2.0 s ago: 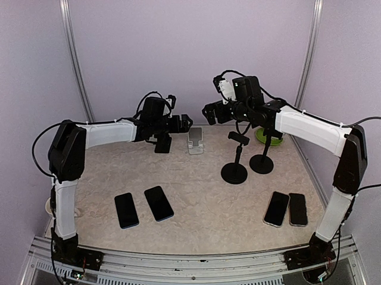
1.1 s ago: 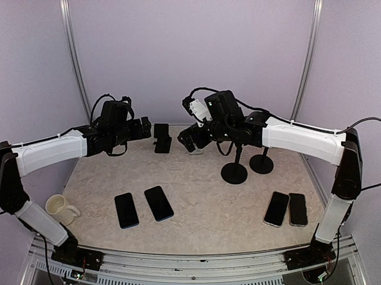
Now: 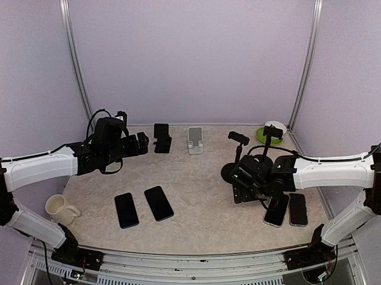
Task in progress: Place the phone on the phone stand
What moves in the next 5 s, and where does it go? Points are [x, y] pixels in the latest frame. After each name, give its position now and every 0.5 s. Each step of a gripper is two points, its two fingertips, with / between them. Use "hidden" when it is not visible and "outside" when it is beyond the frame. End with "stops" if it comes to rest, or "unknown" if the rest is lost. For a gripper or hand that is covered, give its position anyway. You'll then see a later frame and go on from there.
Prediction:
black phone with silver edge: [276, 209] [276, 209] [276, 209] [276, 209] [276, 209] [276, 209] [276, 209] [274, 204] [265, 196] [239, 176] [214, 156]
robot's left gripper: [125, 143]/[148, 139] [129, 143]/[152, 140] [131, 143]/[153, 139] [131, 143]/[154, 140] [132, 144]/[155, 140] stops
robot's right gripper: [237, 191]/[263, 188] [266, 186]/[289, 194] [269, 186]/[290, 196] [268, 189]/[289, 199] [271, 191]/[292, 201] [270, 193]/[291, 203] [272, 193]/[292, 201] [273, 192]/[289, 199] [264, 172]/[282, 180] [225, 161]/[246, 160] [199, 135]/[221, 131]

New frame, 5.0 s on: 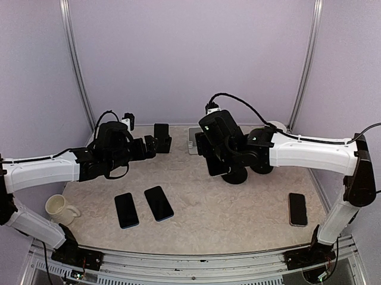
black phone with silver edge: [214, 157] [202, 127] [199, 120] [197, 122] [195, 124] [194, 125] [195, 126] [195, 128] stops
robot's left gripper: [135, 145]/[157, 142] [131, 145]/[154, 141] [130, 145]/[153, 141] [130, 146]/[152, 142] [128, 147]/[151, 143] stops
robot's right gripper: [201, 137]/[223, 133] [193, 110]/[213, 107] [191, 104]/[210, 102] [188, 109]/[205, 108] [187, 110]/[204, 109] [186, 112]/[203, 112] [187, 112]/[203, 112] [187, 115]/[204, 115] [187, 118]/[204, 118] stops

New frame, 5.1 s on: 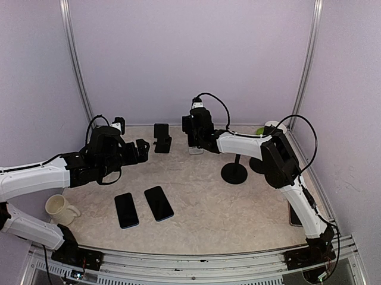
robot's left gripper: [126, 149]/[148, 145] [125, 150]/[148, 146] [125, 150]/[148, 147] [125, 151]/[148, 147] [126, 150]/[148, 147] [129, 151]/[151, 148] [131, 151]/[153, 148] [134, 151]/[156, 148] stops
robot's right gripper: [187, 118]/[204, 118] [186, 118]/[204, 118] [184, 118]/[205, 118] [183, 110]/[205, 109] [188, 101]/[213, 99] [218, 102]/[244, 102] [251, 119]/[277, 122] [269, 148]/[293, 153] [273, 176]/[295, 183] [284, 188]/[304, 197] [290, 190]/[310, 200]

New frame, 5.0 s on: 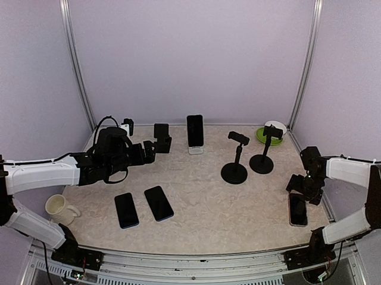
black phone in clear case: [298, 209] [297, 209] [295, 209] [291, 209] [281, 208] [256, 201] [224, 195] [198, 182] [190, 180] [183, 178] [183, 178]
robot's left gripper: [134, 150]/[156, 147] [134, 150]/[156, 147] [136, 151]/[158, 149] [136, 151]/[158, 149] [136, 151]/[158, 149] [136, 151]/[158, 148] [134, 149]/[156, 146] [130, 146]/[152, 142] [128, 145]/[150, 140] stops
robot's right gripper: [291, 191]/[310, 201] [287, 192]/[306, 204] [283, 192]/[303, 202] [283, 195]/[300, 201] [272, 195]/[290, 200] [239, 185]/[259, 184] [203, 181]/[222, 176] [177, 168]/[195, 163] [167, 167]/[184, 163] [167, 167]/[182, 164] [166, 169]/[186, 163]

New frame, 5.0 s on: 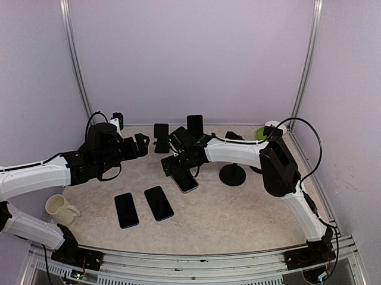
black phone in clear case: [183, 178] [183, 178] [181, 178] [177, 179] stops
robot's left gripper: [126, 144]/[148, 139] [127, 146]/[149, 141] [128, 147]/[150, 142] [131, 150]/[153, 146] [147, 151]/[169, 147] [162, 151]/[183, 148] [165, 158]/[186, 158] [167, 159]/[188, 161] [165, 167]/[186, 169] [165, 167]/[185, 168] [163, 169]/[183, 168]
robot's right gripper: [165, 170]/[185, 163] [179, 182]/[199, 174] [174, 188]/[193, 181] [167, 193]/[186, 185] [170, 173]/[189, 162] [187, 155]/[208, 142] [209, 144]/[232, 133] [212, 146]/[234, 136] stops

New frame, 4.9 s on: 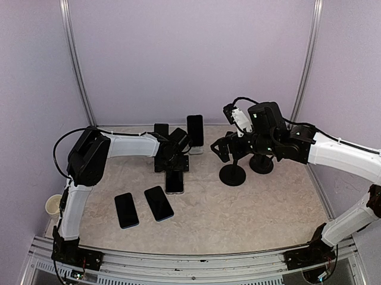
black phone in clear case: [174, 179] [174, 179] [173, 178] [171, 171] [170, 168] [168, 162] [161, 147] [155, 138] [154, 133] [157, 131] [160, 129]
robot's left gripper: [163, 169]/[184, 168] [164, 170]/[181, 168] [164, 168]/[181, 167] [164, 155]/[181, 155] [163, 149]/[180, 150] [161, 144]/[178, 146] [151, 130]/[169, 131] [143, 119]/[162, 121] [142, 115]/[160, 117] [148, 116]/[165, 118] [149, 113]/[165, 115]

